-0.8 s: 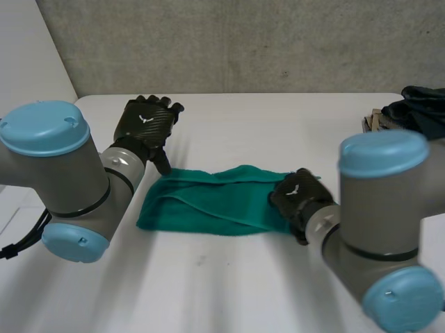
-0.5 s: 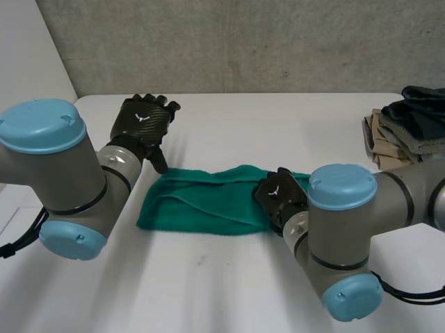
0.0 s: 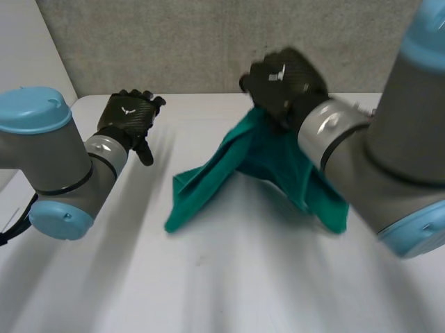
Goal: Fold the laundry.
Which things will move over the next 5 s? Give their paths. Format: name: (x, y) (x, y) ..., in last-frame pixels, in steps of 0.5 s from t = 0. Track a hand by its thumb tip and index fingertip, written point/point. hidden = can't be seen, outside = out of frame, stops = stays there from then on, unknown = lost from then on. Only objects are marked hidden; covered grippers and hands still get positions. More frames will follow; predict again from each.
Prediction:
green towel: (263, 166) (257, 201) (254, 215) (274, 161) (303, 127) (285, 132) (228, 134) (219, 131) (221, 143) (229, 198) (202, 65)
left robot hand: (149, 163)/(164, 103) (151, 187)/(175, 131) (154, 200)/(181, 145) (169, 208)/(198, 155) (170, 173)/(184, 141) (145, 106)/(145, 93) (120, 91)/(123, 78) (120, 156)/(125, 143) (100, 165)/(109, 153) (94, 203)/(107, 190) outside
right robot hand: (273, 126)/(252, 104) (290, 184)/(265, 156) (288, 203)/(266, 177) outside outside outside (345, 97)/(339, 81) (339, 151)/(330, 137) (347, 170)/(339, 156) (379, 219)/(357, 204) outside

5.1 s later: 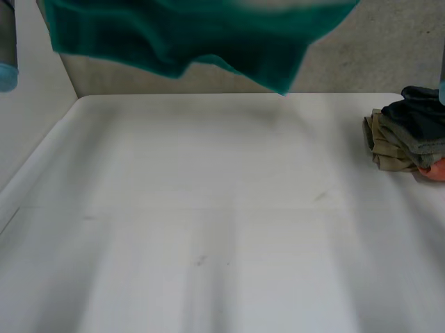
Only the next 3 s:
green towel: (195, 29) (165, 116) (154, 109) (146, 112) (211, 120) (221, 84) (212, 37)
left robot hand: outside (94, 103)/(102, 90) (106, 59)/(117, 39) outside (50, 50)/(44, 31) outside outside
right robot hand: outside (332, 179)/(320, 128) (262, 174)/(258, 122) (271, 169)/(269, 146) (404, 74)/(404, 56) (407, 38)/(406, 21) (371, 23)/(369, 7)

